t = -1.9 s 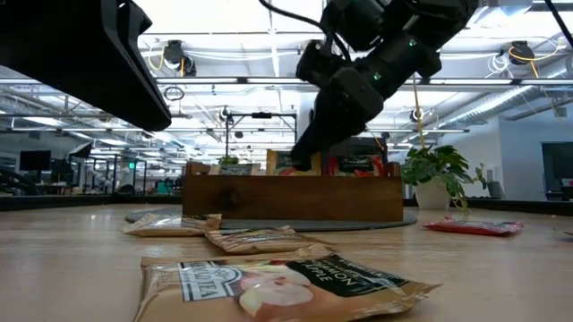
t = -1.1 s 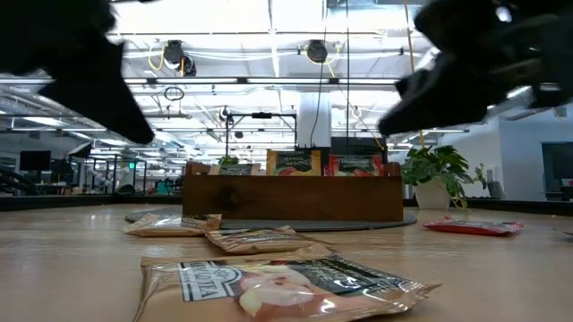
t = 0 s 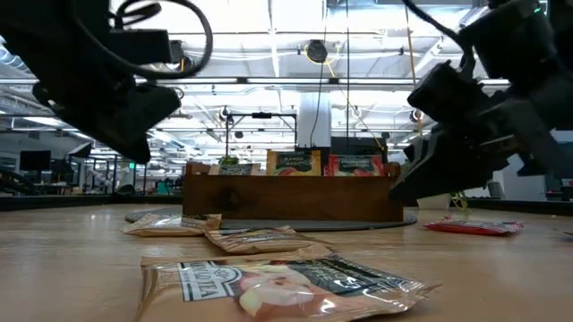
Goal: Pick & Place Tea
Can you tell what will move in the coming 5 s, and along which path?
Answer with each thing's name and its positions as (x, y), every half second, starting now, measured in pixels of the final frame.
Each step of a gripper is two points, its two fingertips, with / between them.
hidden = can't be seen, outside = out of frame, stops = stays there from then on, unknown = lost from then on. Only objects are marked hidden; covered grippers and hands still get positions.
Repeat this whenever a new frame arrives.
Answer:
tan cinnamon apple tea packet: (279, 286) (279, 286) (279, 286) (279, 286) (279, 286) (344, 284) (360, 284) (402, 266) (438, 250) (442, 244) (445, 243)
left gripper: (141, 163)/(148, 158) (156, 189)/(162, 183) (156, 186)/(162, 180) (155, 170)/(162, 165) (193, 156)/(202, 147) (205, 236)/(221, 222) (225, 216)/(242, 203) (303, 238)/(319, 223) (365, 260)/(379, 243) (377, 255)/(391, 238) (385, 255)/(399, 238)
right gripper: (394, 199)/(389, 193) (385, 199)/(381, 194) (379, 189)/(375, 183) (385, 149)/(381, 139) (415, 124)/(401, 142) (432, 131)/(403, 153) (440, 143)/(405, 161) (446, 150)/(410, 168) (468, 169)/(436, 185) (494, 203)/(464, 206) (494, 220)/(457, 207)

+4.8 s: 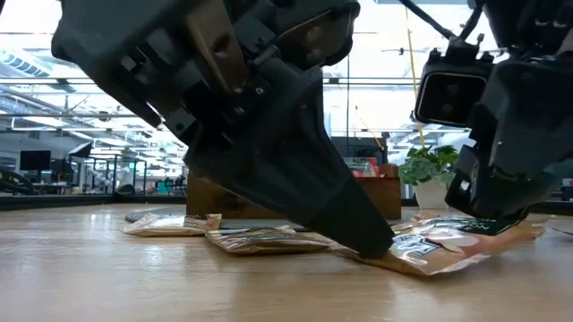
tan cinnamon apple tea packet: (441, 243) (450, 242) (458, 241) (471, 244) (483, 248) (490, 244) (493, 238) (494, 237) (492, 233) (488, 228) (485, 224)
red tea packet: hidden hidden (510, 227) (514, 227) (518, 226) (519, 226) (526, 226) (538, 227) (543, 228) (544, 229) hidden
left gripper: (378, 255)/(392, 238) (396, 254)/(410, 237) (415, 253)/(427, 236) (410, 248)/(422, 232) (405, 243)/(417, 229) (404, 246)/(416, 232) (406, 250)/(417, 236) (406, 250)/(418, 236) (402, 249)/(413, 235) (397, 246)/(407, 233) (392, 227)/(403, 215)
right gripper: (494, 219)/(455, 206) (494, 222)/(459, 208) (494, 224)/(464, 211) (500, 230)/(471, 210) (506, 236)/(479, 208) (510, 233)/(482, 207) (530, 234)/(488, 210) (562, 235)/(508, 211) (551, 232)/(516, 218) (543, 220)/(514, 218) (526, 215)/(497, 210)

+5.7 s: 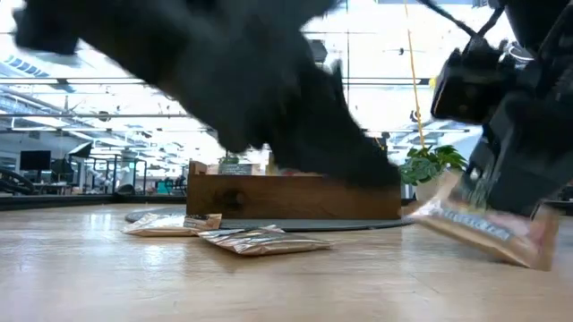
tan cinnamon apple tea packet: (483, 221) (387, 175) (290, 129) (242, 138) (233, 165) (234, 172) (235, 181) (235, 186) stops
left gripper: (387, 188)/(397, 177) outside outside outside outside outside (72, 10)/(81, 3) (146, 24)/(156, 14) (271, 48)/(283, 33) (396, 72)/(409, 52) (373, 81)/(385, 61)
right gripper: (495, 213)/(467, 195) (400, 168)/(382, 154) (306, 123)/(296, 112) (256, 134)/(250, 125) (245, 160)/(239, 152) (245, 166)/(239, 159) (242, 149)/(236, 142) (294, 135)/(286, 123) (386, 132)/(374, 113) (478, 129)/(462, 102) (465, 173)/(454, 125)

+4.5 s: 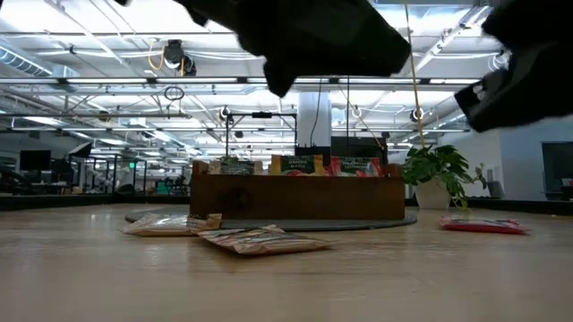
red tea packet: (483, 225) (483, 225) (483, 225) (470, 227) (417, 236) (422, 236) (433, 233) (432, 233) (432, 233) (436, 232) (448, 229)
left gripper: (396, 72)/(409, 52) (373, 81)/(385, 61) (352, 98)/(364, 80) (341, 134)/(354, 120) (360, 198)/(375, 186) (423, 197)/(433, 184) (401, 241)/(412, 228) (400, 240)/(410, 227) (401, 239)/(410, 226) (405, 238)/(415, 225) (415, 239)/(425, 226)
right gripper: (478, 129)/(462, 102) (465, 173)/(454, 125) (465, 207)/(455, 146) (470, 223)/(454, 161) (417, 232)/(403, 172) (422, 219)/(412, 167) (439, 152)/(414, 115) (471, 222)/(446, 218) (481, 207)/(466, 223) (461, 218)/(470, 221) (465, 221)/(451, 212)

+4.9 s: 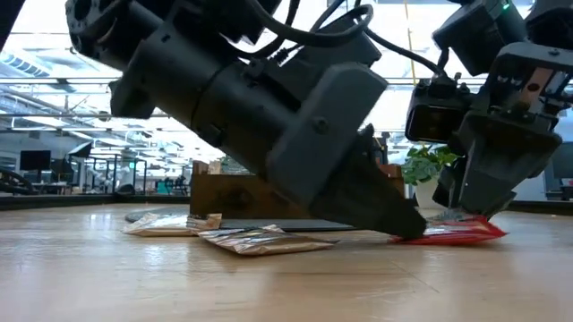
red tea packet: (447, 230) (453, 224) (415, 185) (377, 146) (356, 133) (359, 158) (359, 174) (357, 180) (355, 184) hidden hidden
tan cinnamon apple tea packet: (264, 241) (264, 241) (264, 241) (264, 241) (264, 241) (264, 241) (264, 241) (264, 241) (264, 241) (270, 239) (280, 236)
left gripper: (415, 238)/(425, 225) (413, 242)/(423, 230) (335, 153)/(345, 142) (258, 64)/(268, 54) (211, 12)/(222, 3) (211, 16)/(223, 5) (206, 20)/(218, 8) (217, 62)/(230, 50) (258, 161)/(272, 149) (274, 214)/(289, 201) (273, 235)/(288, 222)
right gripper: (466, 219)/(453, 215) (465, 226)/(441, 202) (427, 182)/(411, 164) (390, 138)/(381, 126) (370, 124)/(365, 115) (378, 154)/(372, 146) (372, 161)/(364, 153) (364, 152)/(356, 138) (367, 144)/(362, 115) (351, 155)/(346, 128) (322, 179)/(316, 163)

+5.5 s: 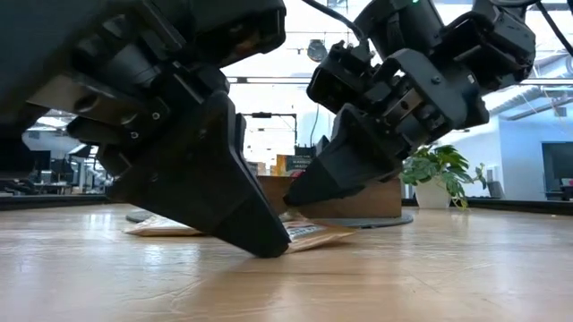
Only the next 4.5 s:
tan cinnamon apple tea packet: (290, 233) (293, 230) (294, 231) (297, 224) (300, 217) (298, 200) (309, 109) (316, 58) (319, 62) (321, 64)
left gripper: (272, 256)/(287, 243) (272, 257)/(287, 243) (272, 257)/(287, 243) (289, 256)/(304, 243) (302, 257)/(318, 245) (215, 153)/(229, 143) (208, 23)/(220, 15) (250, 24)/(264, 15) (253, 56)/(268, 41) (255, 81)/(271, 62)
right gripper: (292, 204)/(286, 199) (299, 211)/(291, 205) (317, 219)/(306, 210) (316, 213)/(306, 202) (311, 207)/(303, 195) (315, 192)/(307, 180) (341, 103)/(333, 91) (354, 54)/(345, 42) (354, 57)/(345, 45) (355, 59)/(346, 47)

